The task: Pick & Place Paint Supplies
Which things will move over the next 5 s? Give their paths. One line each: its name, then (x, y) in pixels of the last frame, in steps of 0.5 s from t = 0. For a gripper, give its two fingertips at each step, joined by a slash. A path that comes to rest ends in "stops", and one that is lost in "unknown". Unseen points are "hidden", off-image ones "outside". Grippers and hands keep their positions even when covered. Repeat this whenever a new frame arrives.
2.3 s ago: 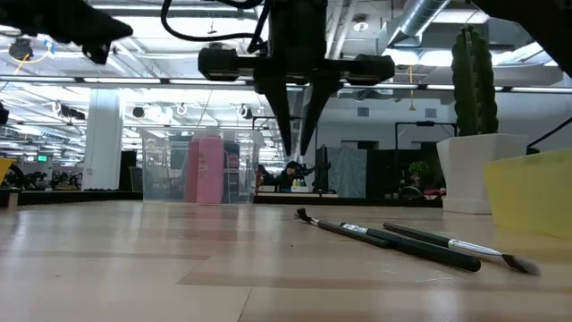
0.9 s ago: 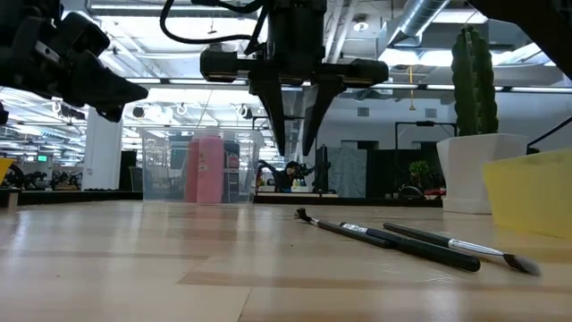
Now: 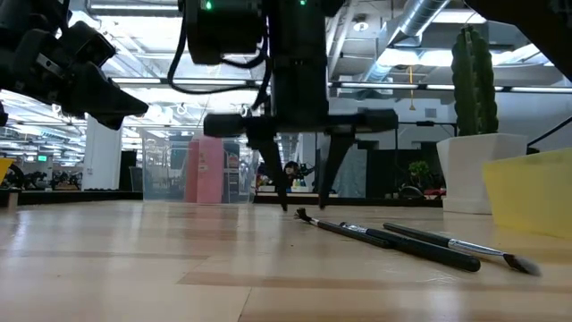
thin black paintbrush: (342, 230) (342, 230) (341, 230) (313, 227) (295, 226) (290, 227) (290, 227) (290, 227) (291, 227) (290, 226) (284, 222)
robot's right gripper: (287, 209)/(319, 208) (294, 225)/(318, 224) (294, 225)/(311, 224) (299, 223)/(301, 223) (278, 207)/(278, 207) (278, 179)/(279, 180) (261, 178)/(287, 181) (266, 197)/(297, 199) (274, 221)/(304, 222) (275, 225)/(300, 226) (283, 226)/(285, 226)

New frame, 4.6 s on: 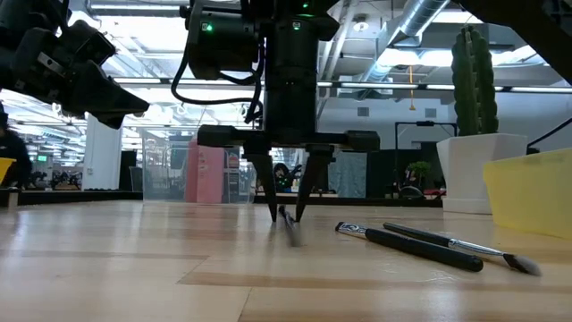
thin black paintbrush: (290, 225) (282, 221) (275, 216) (267, 212) (275, 130) (282, 49) hidden hidden hidden hidden hidden
robot's right gripper: (277, 225)/(297, 226) (282, 226)/(285, 226) (276, 221)/(278, 221) (263, 195)/(265, 195) (286, 101)/(287, 101) (286, 46)/(288, 46) (267, 10)/(269, 11) outside outside outside outside

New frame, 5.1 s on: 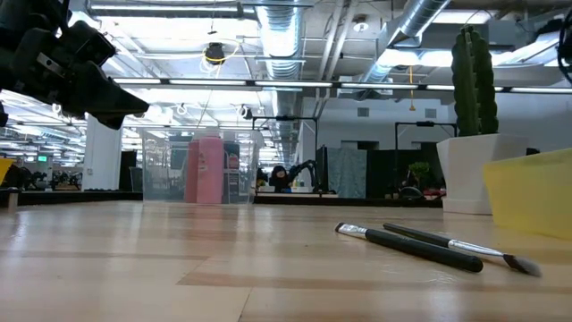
robot's right gripper: outside (547, 51)/(548, 53) outside outside outside outside outside outside (567, 216)/(570, 217) (558, 213)/(567, 215) (563, 213)/outside

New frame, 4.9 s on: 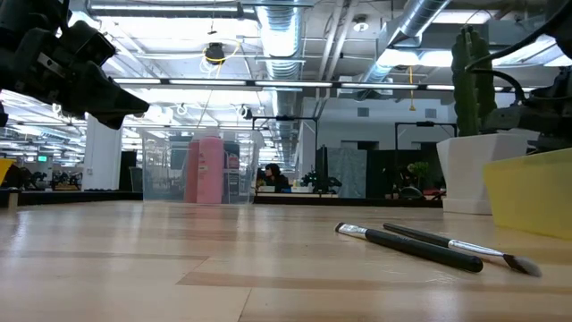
robot's right gripper: (564, 213)/outside (551, 210)/outside (535, 183)/(570, 189) (498, 120)/(534, 137) (413, 24)/(441, 53) outside outside outside outside (503, 3)/(459, 0) (491, 135)/(444, 134)

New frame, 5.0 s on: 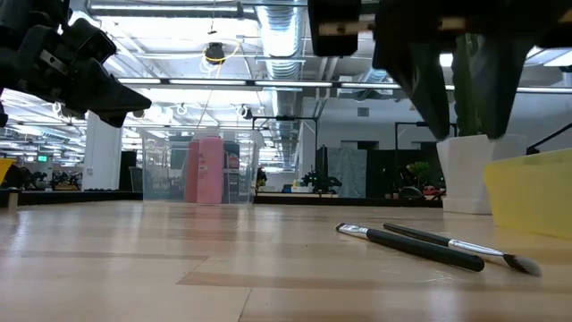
angled paintbrush with long silver ferrule: (460, 245) (460, 245) (460, 245) (460, 245) (460, 245) (460, 245) (460, 245) (481, 242) (471, 238) (427, 191) (309, 31)
robot's right gripper: (491, 135)/(444, 134) (519, 157)/(460, 153) outside/(526, 218) (550, 242)/(484, 229) (570, 275)/(500, 259) (562, 276)/(493, 260) (534, 271)/(500, 262) (518, 267)/(515, 266) (501, 258)/(501, 258) (445, 197)/(445, 197) outside

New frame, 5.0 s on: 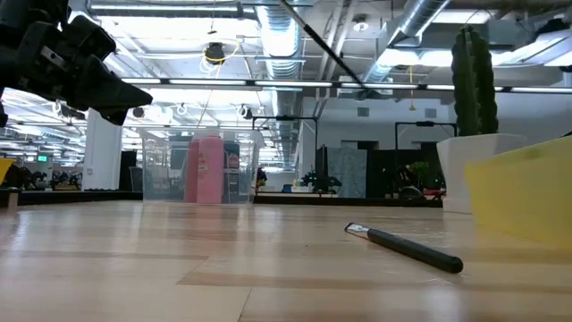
angled paintbrush with long silver ferrule: (309, 31) (339, 63) (360, 73) (419, 54) hidden hidden hidden hidden hidden hidden hidden
yellow plastic bin: (525, 193) (525, 193) (525, 193) (525, 193) (525, 193) (525, 193) (523, 193) (518, 193) (510, 193) stops
robot's right gripper: outside (289, 30)/(289, 30) (285, 92)/(285, 92) (348, 111)/(348, 111) (486, 97)/(486, 97) outside outside outside outside outside outside

